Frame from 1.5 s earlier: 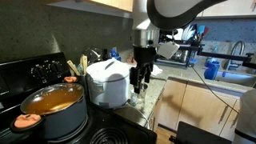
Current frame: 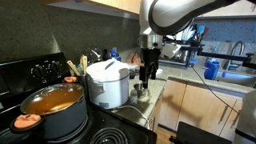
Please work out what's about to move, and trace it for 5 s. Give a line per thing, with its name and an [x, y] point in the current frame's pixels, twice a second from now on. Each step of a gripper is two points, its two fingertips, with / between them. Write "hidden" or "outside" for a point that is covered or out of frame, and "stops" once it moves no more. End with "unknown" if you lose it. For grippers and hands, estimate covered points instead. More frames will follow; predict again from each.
small spice bottle: [134, 98] [134, 98] [134, 98] [134, 98] [134, 98] [134, 98] [134, 98] [134, 98] [135, 95] [137, 88] [139, 80]
gripper: [152, 79]/[145, 87] [152, 78]/[147, 86] [148, 84]/[143, 93] [143, 86]/[138, 94] [139, 86]/[133, 94] [138, 88]/[132, 96] [136, 89]/[132, 96] [135, 91]/[132, 95] [135, 90]/[132, 95] [137, 81]/[133, 86] [139, 74]/[135, 77]

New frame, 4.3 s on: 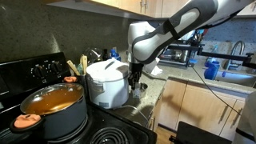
small spice bottle: [136, 90] [139, 83] [142, 76] [145, 76] [143, 78] [142, 81] [141, 84] [140, 86] [140, 89] stops
gripper: [136, 84]/[133, 89] [138, 76]/[134, 80] [143, 69]/[139, 72] [147, 70]/[142, 73] [145, 72]/[140, 74] [142, 74]/[137, 76] [143, 78]/[138, 80] [143, 80]/[138, 83] [145, 79]/[136, 83] [144, 76]/[134, 81] [144, 70]/[134, 76]

